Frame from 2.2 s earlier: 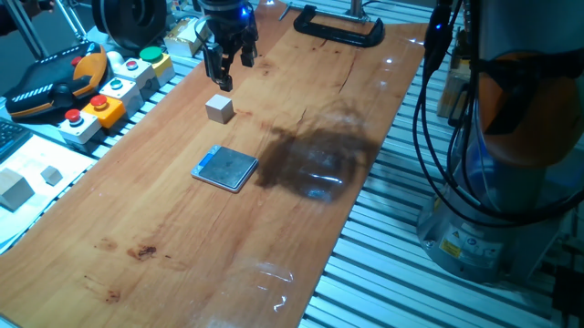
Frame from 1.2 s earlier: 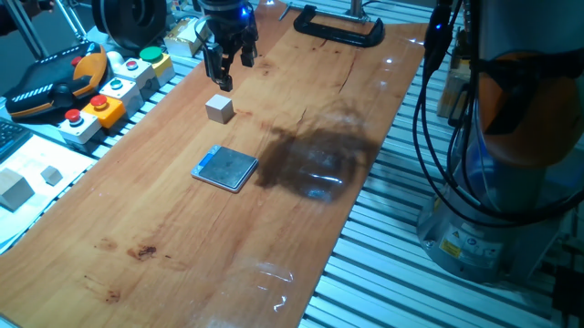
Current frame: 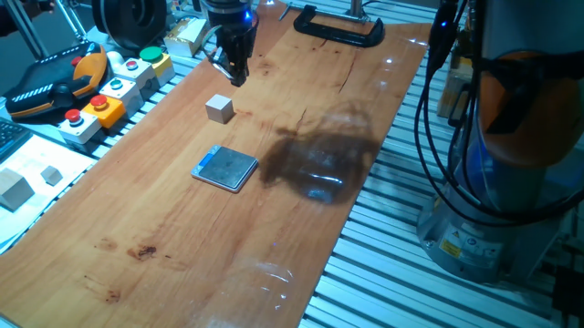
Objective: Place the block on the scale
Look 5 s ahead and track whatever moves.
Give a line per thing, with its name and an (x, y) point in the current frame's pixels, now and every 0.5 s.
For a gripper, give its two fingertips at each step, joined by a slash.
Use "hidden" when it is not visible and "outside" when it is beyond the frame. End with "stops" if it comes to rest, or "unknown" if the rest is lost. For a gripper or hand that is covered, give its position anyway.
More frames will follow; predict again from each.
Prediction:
gripper: (238, 82)/(239, 82) (239, 88)/(239, 88) (238, 93)/(238, 93) (237, 92)/(237, 92) (238, 88)/(238, 88) (237, 91)/(237, 91) (233, 89)/(233, 89) (233, 88)/(233, 88) (233, 88)/(233, 88) (230, 88)/(232, 86) (221, 91)/(232, 82)

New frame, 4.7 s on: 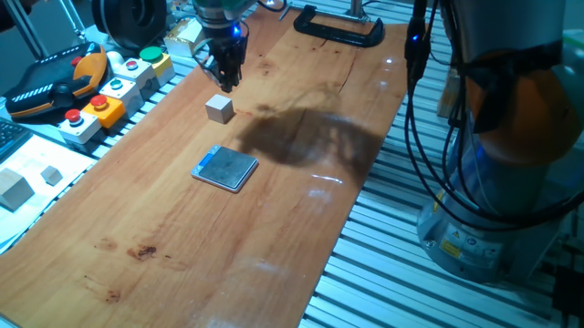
gripper: (229, 88)/(232, 85) (219, 92)/(232, 80) (214, 98)/(234, 78) (212, 104)/(233, 84) (212, 106)/(232, 87) (212, 109)/(231, 90) (211, 110)/(230, 92) (211, 112)/(229, 94) (210, 113)/(228, 96) (211, 114)/(227, 99) (213, 113)/(224, 102)

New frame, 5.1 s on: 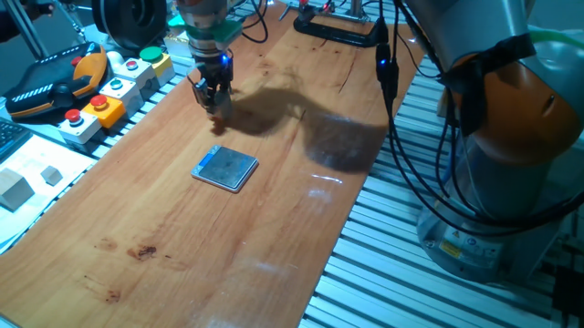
wooden cube block: (218, 105) (218, 103) (220, 110) (221, 117) (222, 126) (224, 133) (225, 143) (224, 151) (223, 155) stops
gripper: (212, 111)/(223, 100) (211, 109)/(223, 97) (213, 116)/(225, 104) (213, 122)/(226, 109) (214, 130)/(227, 117) (215, 139)/(228, 125) (216, 150)/(230, 136) (215, 158)/(229, 144) stops

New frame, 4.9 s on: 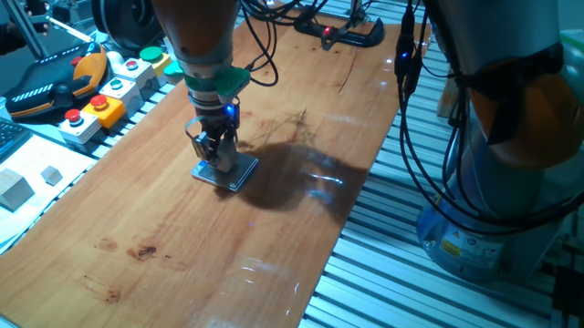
gripper: (215, 161)/(228, 147) (214, 162)/(228, 147) (214, 162)/(227, 148) (214, 162)/(227, 148) (213, 163)/(228, 147) (212, 162)/(229, 145) (211, 155)/(228, 137) (210, 147)/(228, 130) (215, 128)/(227, 115) (223, 108)/(226, 104) (227, 97)/(227, 97)

